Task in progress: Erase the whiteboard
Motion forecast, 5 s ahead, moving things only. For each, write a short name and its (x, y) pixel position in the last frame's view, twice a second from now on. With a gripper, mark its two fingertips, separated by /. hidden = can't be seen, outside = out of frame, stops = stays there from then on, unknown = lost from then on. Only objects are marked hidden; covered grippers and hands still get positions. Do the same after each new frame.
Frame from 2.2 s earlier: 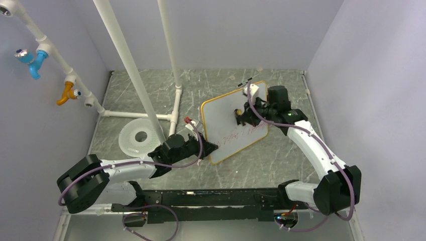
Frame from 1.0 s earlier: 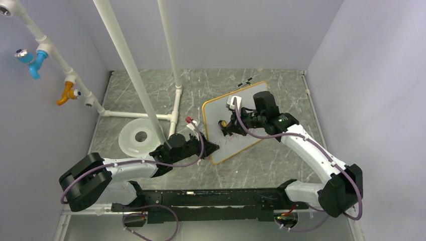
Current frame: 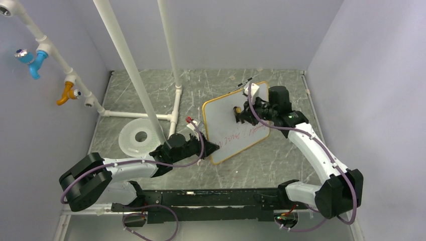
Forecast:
yellow and black eraser: (238, 113) (233, 121) (228, 128) (237, 122) (237, 126) (239, 128) (239, 125) (240, 123) (240, 124) (246, 119) (250, 117)
robot's right gripper: (239, 116)/(239, 115) (228, 128)/(228, 128) (231, 130)/(231, 129) (244, 117)/(244, 117) (239, 126)/(239, 126) (238, 133)/(239, 132) (243, 123)/(244, 123) (239, 127)/(239, 127) (242, 125)/(242, 125) (248, 119)/(249, 119) (249, 119)/(249, 119)

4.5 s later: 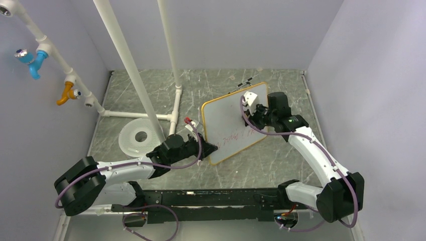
yellow and black eraser: (247, 118) (250, 117) (240, 125) (244, 122) (245, 122) (243, 125) (245, 122) (248, 119) (244, 123) (247, 121) (248, 119)
robot's right gripper: (247, 120)/(247, 120) (250, 118)/(251, 117) (241, 127)/(241, 127) (243, 125)/(244, 125) (247, 123)/(247, 123) (248, 122)/(248, 122) (242, 128)/(242, 127) (246, 121)/(247, 121) (253, 116)/(253, 115) (244, 125)/(245, 124) (242, 127)/(242, 127)

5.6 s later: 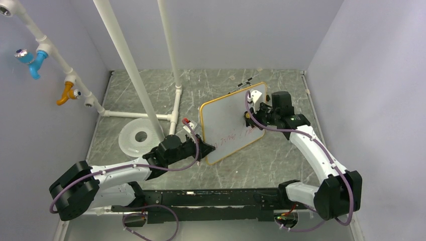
yellow and black eraser: (248, 118) (248, 119) (250, 119) (256, 115) (251, 118) (251, 119) (258, 115) (253, 119) (251, 121) (257, 117) (258, 116)
robot's right gripper: (249, 120)/(249, 120) (250, 120)/(250, 120) (256, 115)/(257, 115) (250, 120)/(250, 120) (248, 123)/(248, 123) (260, 113)/(261, 113) (251, 122)/(251, 121) (252, 122)/(252, 121) (262, 113)/(262, 113) (247, 127)/(247, 126) (264, 115)/(265, 114)

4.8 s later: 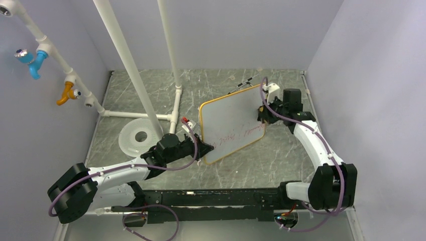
yellow and black eraser: (261, 113) (251, 120) (228, 126) (245, 116) (226, 124) (252, 95) (253, 96) (251, 99) (247, 104) (243, 108) (244, 104)
robot's right gripper: (261, 115)/(261, 115) (250, 124)/(250, 124) (224, 134)/(224, 134) (249, 115)/(250, 115) (223, 128)/(223, 128) (251, 98)/(251, 98) (232, 111)/(232, 111) (247, 104)/(248, 104) (235, 117)/(235, 116) (237, 115)/(237, 115) (249, 103)/(250, 103)

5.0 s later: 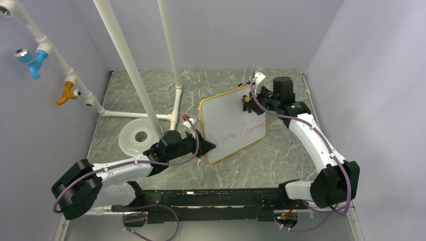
yellow and black eraser: (246, 103) (218, 120) (228, 113) (227, 123) (242, 114) (234, 119) (238, 114) (233, 111) (228, 109) (253, 98) (255, 93)
robot's right gripper: (246, 105)/(246, 105) (220, 122)/(220, 121) (238, 107)/(239, 107) (227, 126)/(227, 125) (240, 117)/(240, 117) (243, 116)/(243, 115) (227, 121)/(227, 121) (235, 120)/(235, 120) (229, 105)/(230, 104) (249, 104)/(250, 103) (255, 94)/(256, 93)

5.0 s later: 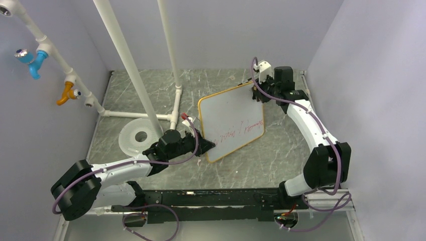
yellow and black eraser: (256, 93) (234, 105) (229, 113) (221, 127) (232, 120) (254, 109) (254, 118) (259, 140) (261, 149) (262, 149) (257, 150)
robot's left gripper: (214, 144)/(215, 144) (214, 144)/(214, 145) (214, 144)/(215, 145) (214, 145)/(215, 145) (214, 144)/(215, 145) (215, 145)/(215, 146) (208, 142)/(209, 142) (207, 135)/(208, 135) stops
robot's right gripper: (255, 94)/(256, 93) (217, 122)/(217, 122) (237, 108)/(237, 108) (234, 121)/(234, 121) (233, 122)/(233, 122) (253, 112)/(254, 112) (254, 120)/(255, 120) (261, 142)/(261, 141) (264, 161)/(265, 157) (263, 156)/(265, 138) (260, 159)/(266, 143)

